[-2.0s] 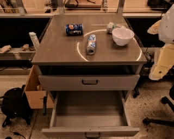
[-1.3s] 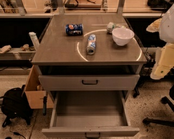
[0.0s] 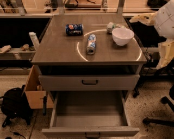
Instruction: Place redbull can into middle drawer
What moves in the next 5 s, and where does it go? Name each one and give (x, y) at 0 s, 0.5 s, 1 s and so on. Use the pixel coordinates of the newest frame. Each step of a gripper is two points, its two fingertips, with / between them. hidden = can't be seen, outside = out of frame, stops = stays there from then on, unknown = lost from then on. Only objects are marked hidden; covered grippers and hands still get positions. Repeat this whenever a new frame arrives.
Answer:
robot gripper with yellow fingers: (130, 21)/(157, 68) (123, 24)/(157, 68) (117, 26)/(157, 68) (118, 26)/(155, 67) (119, 23)/(151, 65) (117, 19)/(143, 59) (114, 15)/(137, 53) (105, 11)/(131, 48) (98, 12)/(125, 45) (93, 12)/(118, 43) (90, 14)/(114, 43)

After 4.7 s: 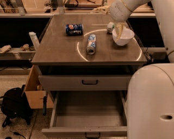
robot gripper with yellow fingers: (91, 12)/(116, 42) (90, 14)/(114, 43) (89, 17)/(112, 45) (88, 19)/(111, 46) (87, 20)/(109, 46) (83, 19)/(105, 46) (80, 21)/(103, 46) (79, 22)/(101, 47) (79, 22)/(101, 47) (77, 26)/(100, 49) (76, 27)/(100, 50)

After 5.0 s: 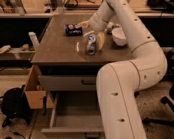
blue and silver Red Bull can: (91, 44) (87, 43) (85, 42) (84, 41) (84, 40) (89, 35) (94, 37) (98, 42) (100, 47) (101, 52) (101, 58)
robot gripper with yellow fingers: (76, 27)/(100, 50) (80, 36)/(92, 46) (81, 38)/(89, 44) (81, 38)/(88, 44) (81, 36)/(88, 42) (86, 31)/(94, 38) (92, 32)/(100, 41) (96, 37)/(104, 45) (97, 43)/(106, 51) (98, 48)/(107, 56) (99, 54)/(107, 63)

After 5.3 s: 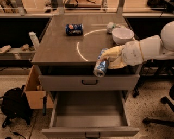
blue and silver Red Bull can: (102, 63) (101, 69) (99, 74) (98, 73) (97, 75) (97, 79) (98, 85) (100, 91) (102, 94) (102, 96) (101, 97)
robot gripper with yellow fingers: (100, 59)/(108, 68) (99, 64)/(107, 74) (98, 69)/(105, 80) (96, 69)/(103, 79) (95, 71)/(102, 80) (96, 74)/(102, 84) (97, 80)/(103, 90) (99, 86)/(105, 96) (100, 89)/(106, 100) (101, 91)/(106, 102) (101, 92)/(105, 102)

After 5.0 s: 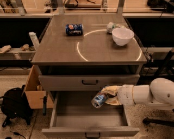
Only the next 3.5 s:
blue and silver Red Bull can: (101, 97) (101, 99) (101, 106) (100, 111) (99, 116) (100, 116) (100, 116) (102, 113)
robot gripper with yellow fingers: (101, 92)/(105, 102) (100, 95)/(105, 104) (100, 101)/(105, 111) (99, 107)/(103, 116) (98, 111)/(102, 120) (99, 111)/(103, 120) (99, 111)/(103, 120) (99, 103)/(105, 125)

